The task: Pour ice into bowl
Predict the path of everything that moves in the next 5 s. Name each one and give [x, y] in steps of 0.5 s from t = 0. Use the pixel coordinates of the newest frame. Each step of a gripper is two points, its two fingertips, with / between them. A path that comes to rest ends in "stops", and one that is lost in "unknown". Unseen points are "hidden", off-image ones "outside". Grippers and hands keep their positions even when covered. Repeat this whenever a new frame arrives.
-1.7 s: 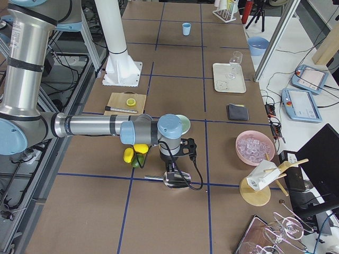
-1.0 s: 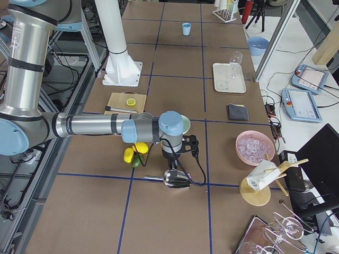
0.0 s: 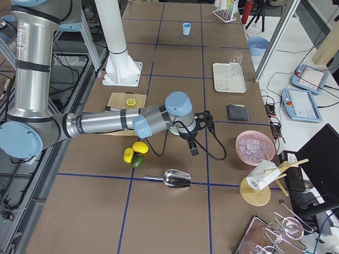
light green bowl: [180, 125] [180, 125] [180, 125] [180, 125] [179, 123] [178, 117] [180, 91] [184, 70] [184, 57] [183, 55] hidden
robot's right gripper: [191, 135]/[196, 152] [185, 120]/[192, 135] [180, 117]/[186, 132] [179, 125]/[184, 138] [178, 128]/[181, 137] [181, 125]/[181, 126] [187, 95]/[187, 96] [186, 72]/[186, 73] [184, 61]/[184, 61] [182, 60]/[182, 60] [189, 54]/[189, 61]

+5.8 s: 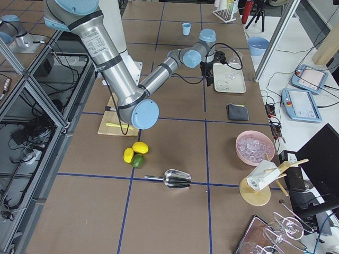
robot's left gripper: outside outside outside outside [192, 1]/[189, 6] [187, 12]/[185, 17] [183, 18]/[182, 23] [183, 23]/[183, 28] [184, 27]/[184, 33] [186, 26]/[186, 32] [188, 26]/[188, 32]
robot's right gripper: [203, 76]/[208, 86] [205, 115]/[215, 126] [193, 151]/[203, 167] [188, 155]/[194, 173] [187, 154]/[193, 172] [186, 156]/[191, 174] stops

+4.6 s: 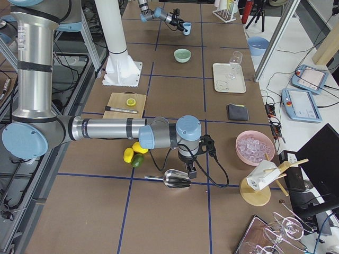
light blue cup: [186, 29] [187, 29] [188, 29] [188, 29] [188, 29] [188, 31] [189, 36] [190, 39] [190, 41] stops
robot's left gripper: [187, 26]/[187, 31] [188, 27]/[188, 32] [189, 29]/[189, 33] [190, 28]/[189, 32] [191, 27]/[188, 33] [193, 31]/[189, 38] [194, 35]/[190, 42] [195, 35]/[191, 42] [195, 40]/[192, 46] stops

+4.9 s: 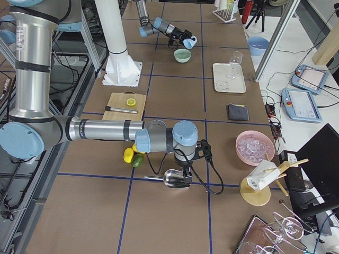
light blue cup: [190, 43] [190, 42] [190, 41] [190, 40] [191, 39] [191, 38] [190, 38] [188, 39] [186, 39] [187, 34] [188, 29]
robot's left gripper: [195, 41]/[192, 45] [195, 41]/[192, 45] [195, 41]/[192, 44] [195, 40]/[192, 44] [195, 38]/[194, 41] [195, 38]/[194, 40] [195, 35]/[193, 40] [193, 39]/[188, 46] [191, 39]/[186, 46] [191, 37]/[187, 41] [190, 30]/[188, 34]

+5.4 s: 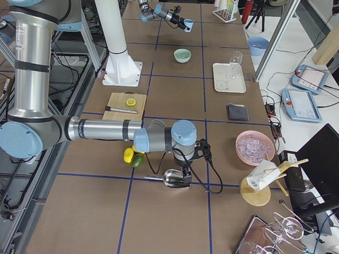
robot's left gripper: [190, 26]/[189, 30] [190, 24]/[190, 27] [190, 24]/[190, 28] [189, 25]/[190, 29] [188, 27]/[188, 31] [188, 27]/[188, 32] [187, 25]/[187, 31] [188, 21]/[187, 27] [193, 16]/[190, 22] [200, 3]/[196, 11] outside
robot's right gripper: [181, 160]/[186, 178] [181, 160]/[186, 178] [181, 161]/[186, 179] [181, 161]/[186, 179] [181, 161]/[186, 179] [181, 161]/[186, 179] [182, 161]/[186, 179] [182, 161]/[187, 179] [184, 158]/[189, 177] [187, 152]/[194, 169] [192, 138]/[201, 154]

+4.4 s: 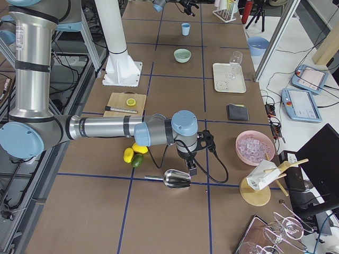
robot's left gripper: [198, 8]/[194, 16] outside/[199, 1] outside outside outside stops
robot's right gripper: [186, 154]/[192, 172] [191, 144]/[199, 160] [196, 119]/[206, 134] [199, 87]/[206, 100] [193, 64]/[197, 76] [189, 54]/[190, 63] [188, 54]/[189, 62] [185, 57]/[186, 63] [184, 58]/[184, 63] [183, 59]/[184, 61] [186, 56]/[186, 56]

